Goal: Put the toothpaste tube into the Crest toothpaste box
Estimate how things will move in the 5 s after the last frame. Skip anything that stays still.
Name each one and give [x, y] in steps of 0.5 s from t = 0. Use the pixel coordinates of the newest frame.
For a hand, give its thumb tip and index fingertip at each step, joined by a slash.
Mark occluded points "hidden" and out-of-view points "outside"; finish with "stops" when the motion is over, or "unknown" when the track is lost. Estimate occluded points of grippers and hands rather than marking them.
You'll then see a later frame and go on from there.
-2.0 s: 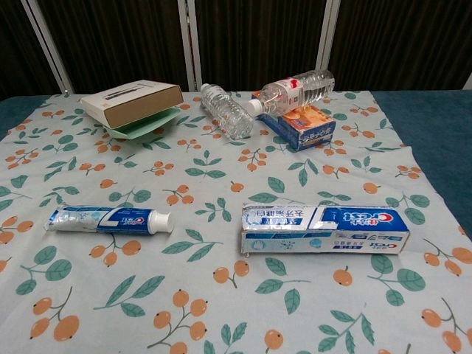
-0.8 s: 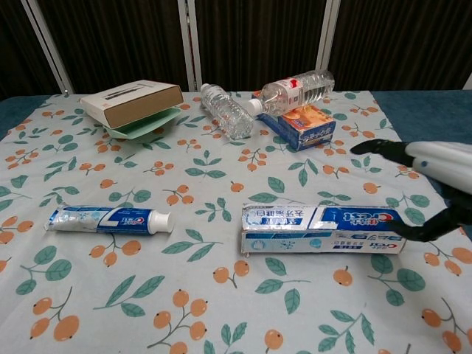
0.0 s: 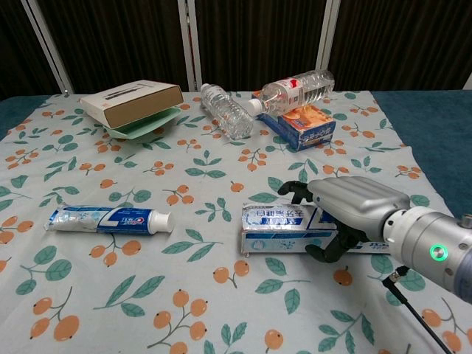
Crest toothpaste box: [325, 229] [323, 232] [337, 202] [371, 181] [390, 171] [400, 166] [407, 155] [389, 152] [376, 147] [376, 139] [384, 135]
toothpaste tube: [110, 220] [110, 220] [110, 220] [110, 220] [109, 220] [106, 216] [104, 179] [115, 84] [139, 32] [160, 37] [186, 48]
left robot hand: outside outside outside [50, 211]/[95, 171] [78, 229]/[111, 200] [76, 227]/[102, 202] [79, 184]/[97, 163] [88, 87]/[103, 62] [106, 36]/[120, 9] [124, 41]/[137, 11] [150, 50]/[161, 19]
right robot hand: [308, 249]/[280, 192] [302, 243]/[287, 200] [312, 212]/[296, 168] [343, 192]/[327, 147] [361, 179]/[345, 134] [368, 173]/[352, 129] [373, 162]/[358, 116] [356, 159]/[342, 109] [343, 150]/[335, 97] [342, 138]/[338, 86] [348, 130]/[347, 77]

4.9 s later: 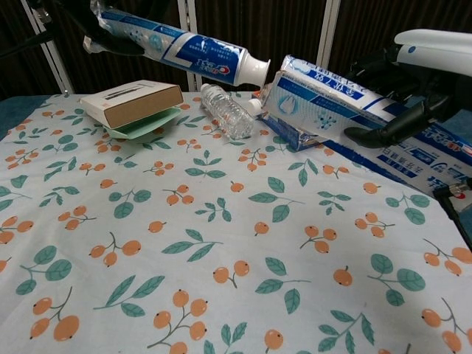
Crest toothpaste box: [381, 137] [395, 126] [398, 119] [382, 94] [393, 58] [465, 35] [467, 33] [468, 33] hidden hidden [434, 184]
toothpaste tube: [178, 49] [221, 44] [262, 22] hidden hidden hidden hidden hidden hidden hidden hidden
left robot hand: [142, 52]/[153, 20] [184, 46]/[196, 14] [226, 22]/[236, 0] outside outside outside outside outside outside outside outside
right robot hand: [346, 132]/[344, 80] [354, 121]/[357, 68] [364, 110]/[375, 55] [356, 83]/[379, 31] [366, 19]/[402, 0] outside outside outside outside outside [411, 179]/[422, 134]

